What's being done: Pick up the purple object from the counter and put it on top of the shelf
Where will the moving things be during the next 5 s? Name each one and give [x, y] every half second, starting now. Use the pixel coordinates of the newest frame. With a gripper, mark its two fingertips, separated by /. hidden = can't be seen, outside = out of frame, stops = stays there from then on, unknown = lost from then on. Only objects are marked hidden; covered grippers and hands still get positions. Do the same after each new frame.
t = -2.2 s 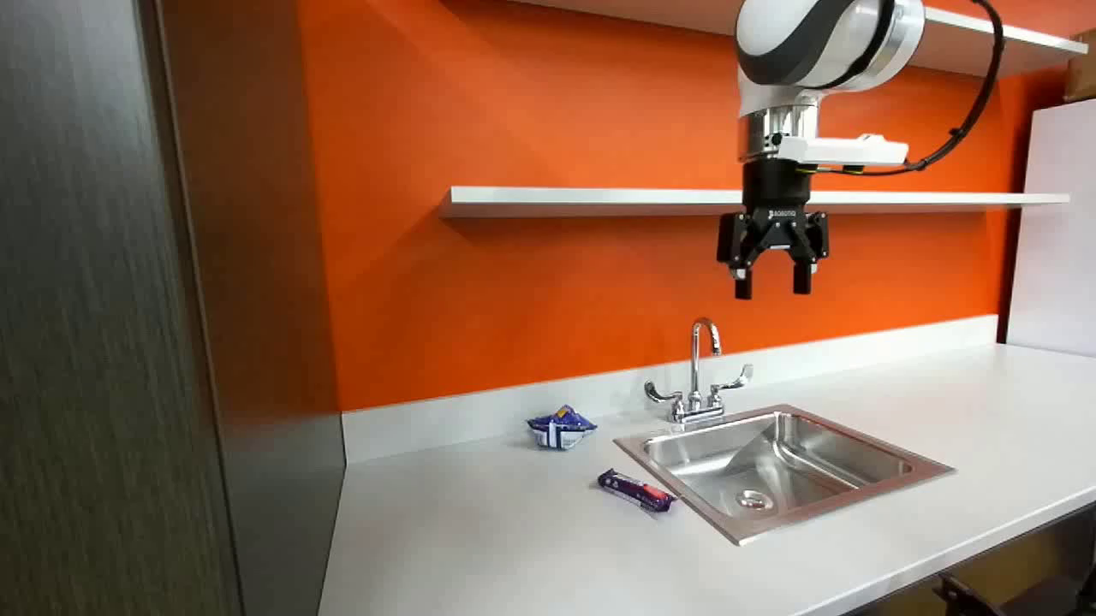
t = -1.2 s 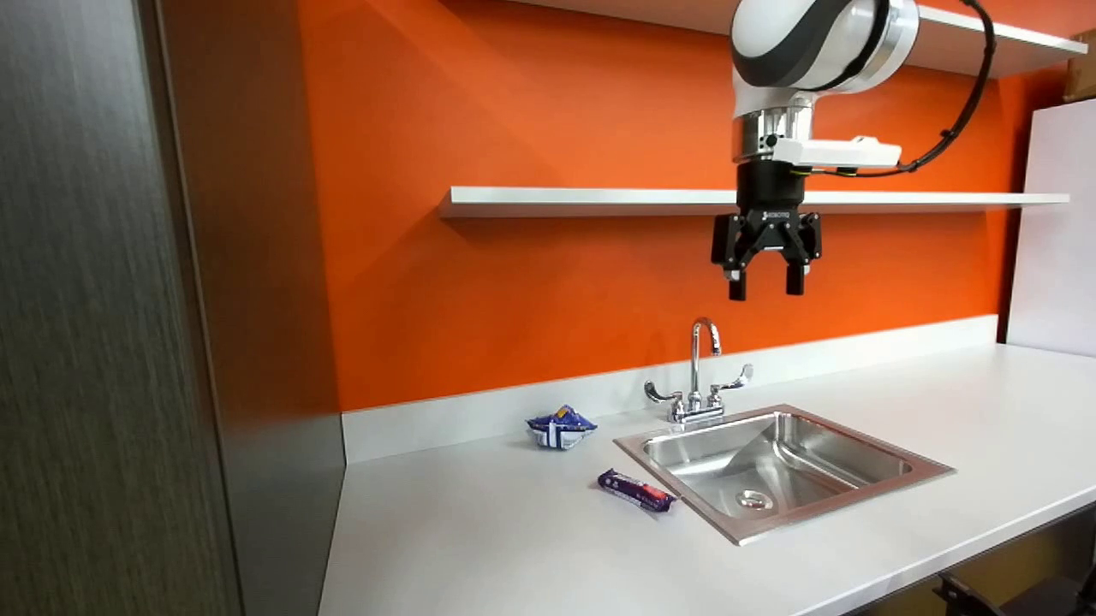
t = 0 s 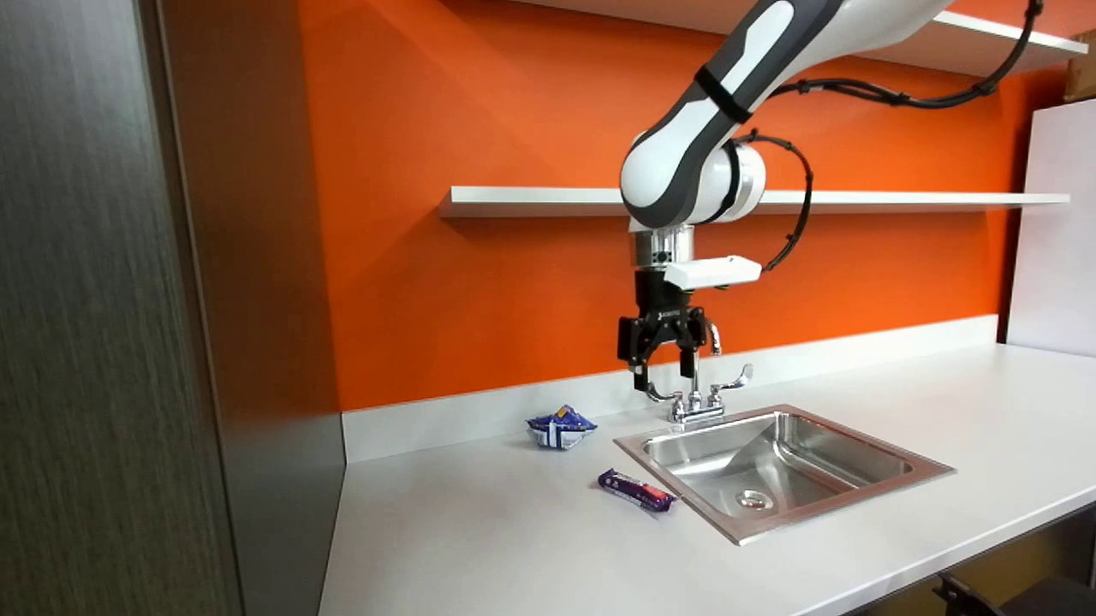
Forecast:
gripper: [685, 375]/[646, 388] [662, 405]/[626, 418] [659, 431]/[626, 446] [658, 453]/[628, 470] [653, 466]/[625, 484] [655, 475]/[627, 493] [654, 478]/[625, 496] [653, 480]/[625, 498] [653, 483]/[625, 501] [647, 488]/[626, 502] [639, 492]/[631, 497]

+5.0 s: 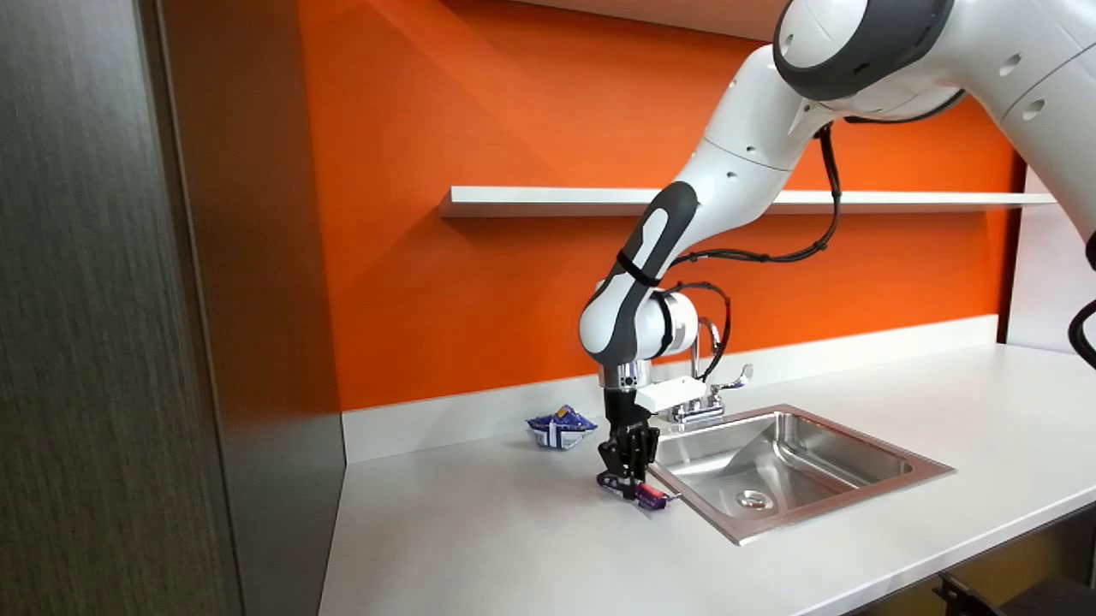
purple snack bar: [634, 491] [643, 477] [652, 462] [652, 394] [639, 286] [625, 198] [611, 168] [596, 160] [585, 162] [575, 170] [567, 177]
gripper: [639, 492]/[631, 497] [639, 486]/[631, 491] [656, 464]/[648, 469] [668, 415]/[658, 419] [643, 287]/[631, 288] [630, 196]/[616, 196] [616, 147]/[602, 147] [597, 149]/[584, 149] [591, 166]/[579, 166] [578, 171]/[566, 171] [574, 179]/[557, 180]

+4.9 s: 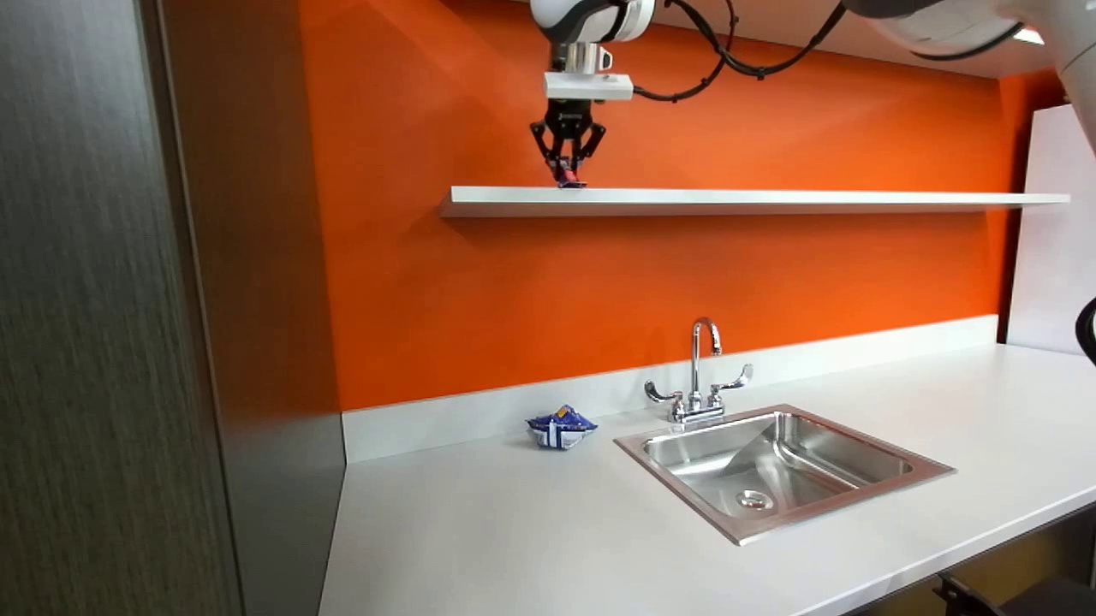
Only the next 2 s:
gripper: [573, 178]/[558, 179] [586, 174]/[548, 176] [597, 152]/[552, 154] [620, 142]/[573, 146] [653, 191]/[606, 197]

